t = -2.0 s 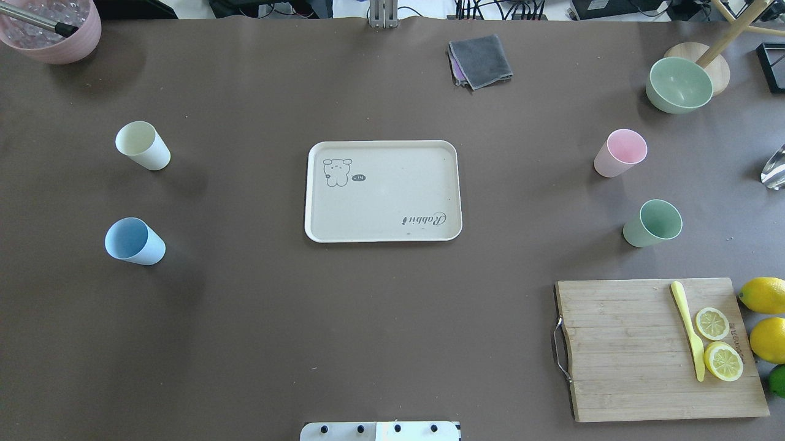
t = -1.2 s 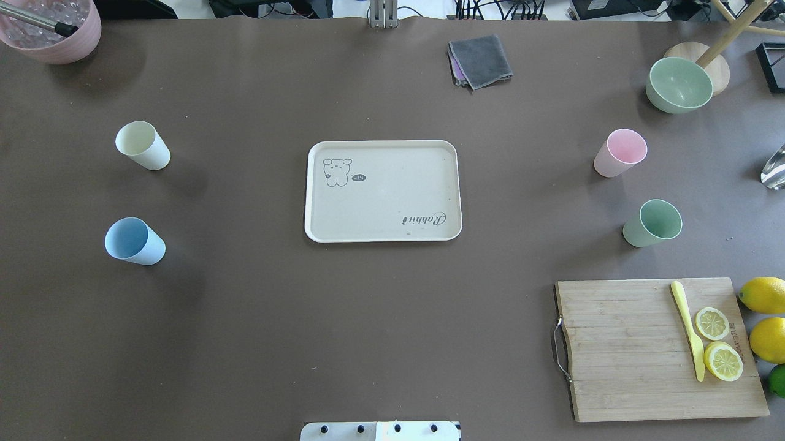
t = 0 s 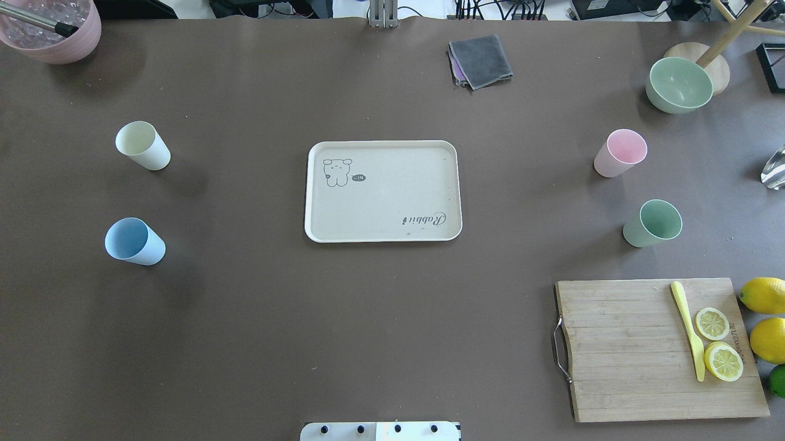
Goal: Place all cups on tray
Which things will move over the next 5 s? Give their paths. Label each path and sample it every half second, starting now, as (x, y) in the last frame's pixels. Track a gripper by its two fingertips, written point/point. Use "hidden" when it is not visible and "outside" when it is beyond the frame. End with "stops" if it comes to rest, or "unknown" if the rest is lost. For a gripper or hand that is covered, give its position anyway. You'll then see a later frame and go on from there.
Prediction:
blue cup: (135, 241) (135, 241) (135, 241) (135, 241) (174, 232) (228, 219) (281, 206) (324, 209) (334, 209) stops
robot's left gripper: outside outside/(3, 174) (67, 208)/(103, 211) (101, 232)/(126, 236) (112, 241)/(129, 244) (153, 225)/(154, 226) (262, 206)/(263, 206) (311, 211)/(312, 211) (312, 210)/(317, 211) (283, 185)/(322, 187) (157, 128)/(205, 137)
robot's right gripper: outside (758, 167)/outside (725, 174)/(775, 175) (724, 174)/(774, 175) (724, 174)/(774, 175) (726, 176)/(776, 176) (726, 176)/(776, 177) (719, 171)/(768, 172) (690, 145)/(738, 146) (664, 116)/(712, 117) (645, 115)/(692, 114)

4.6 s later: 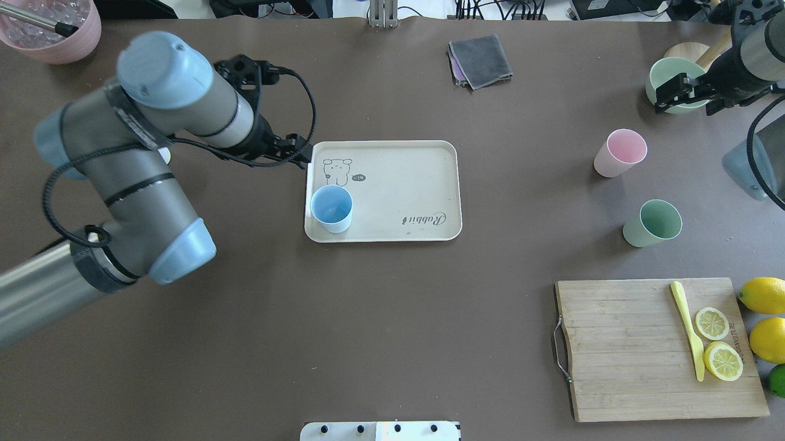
pink cup: (621, 153) (621, 153) (621, 153) (616, 151) (605, 144) (519, 135) (441, 144) (430, 153) stops
robot's left gripper: (256, 164)/(302, 167) (126, 121)/(174, 131) (102, 115)/(150, 126) (101, 114)/(149, 126) (101, 115)/(149, 126) (101, 115)/(148, 127) (101, 116)/(149, 127) (101, 117)/(149, 127) (85, 108)/(133, 119) (76, 108)/(121, 120) (87, 116)/(127, 129)
robot's right gripper: (659, 111)/(707, 111) (635, 125)/(681, 123) (619, 149)/(660, 146) (621, 152)/(652, 149) (620, 146)/(622, 146) (532, 132)/(534, 132) (453, 146)/(455, 146) (433, 144)/(457, 149) (467, 90)/(513, 99) (592, 69)/(642, 69) (651, 75)/(702, 70)

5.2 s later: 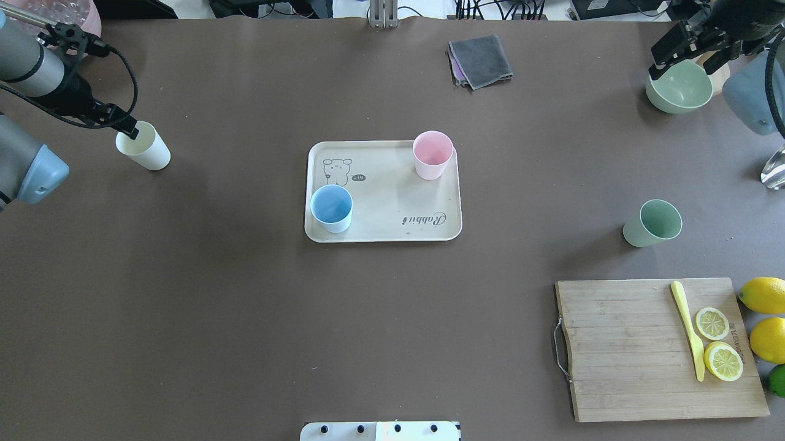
cream cup: (143, 146) (143, 146) (205, 146) (273, 147) (329, 147) (332, 150) (335, 153) stops
green cup: (653, 223) (653, 223) (653, 223) (653, 223) (653, 223) (653, 223) (653, 223) (653, 223) (653, 223) (639, 219) (584, 205)
robot's left gripper: (95, 123)/(134, 135) (119, 143)/(143, 152) (158, 129)/(159, 129) (255, 128)/(256, 129) (318, 153)/(319, 153) (317, 154)/(332, 156) (234, 75)/(280, 82) (100, 25)/(149, 41) (83, 27)/(132, 44) (87, 30)/(136, 47) (92, 34)/(139, 51)
robot's right gripper: (653, 76)/(704, 70) (655, 77)/(706, 71) (658, 81)/(709, 75) (690, 104)/(740, 96) (707, 113)/(757, 105) (711, 120)/(760, 112) (713, 132)/(763, 129) (700, 185)/(747, 185) (671, 218)/(717, 217) (661, 227)/(691, 225) (635, 212)/(637, 212)

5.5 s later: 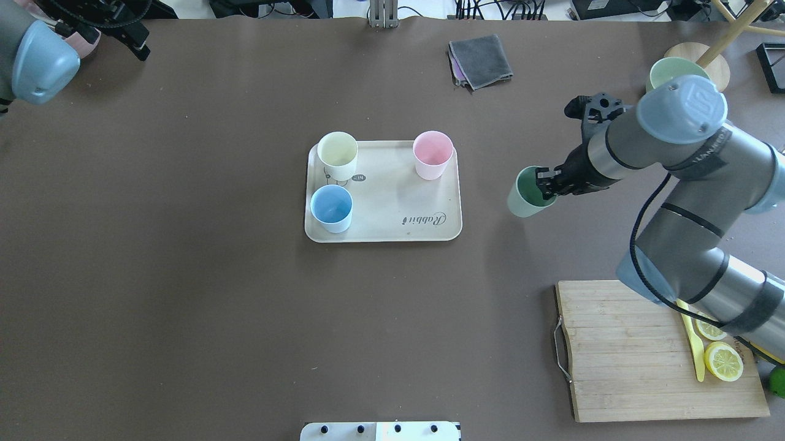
green cup: (532, 191) (449, 190) (426, 200) stops
robot's left gripper: (96, 40)/(144, 56) (97, 47)/(144, 64) (101, 54)/(147, 70) (69, 45)/(117, 60) outside outside outside outside outside stops
robot's right gripper: (544, 195)/(545, 195) (458, 192)/(459, 192) (437, 193)/(446, 194) (455, 137)/(501, 144) (629, 91)/(683, 87) outside outside stops

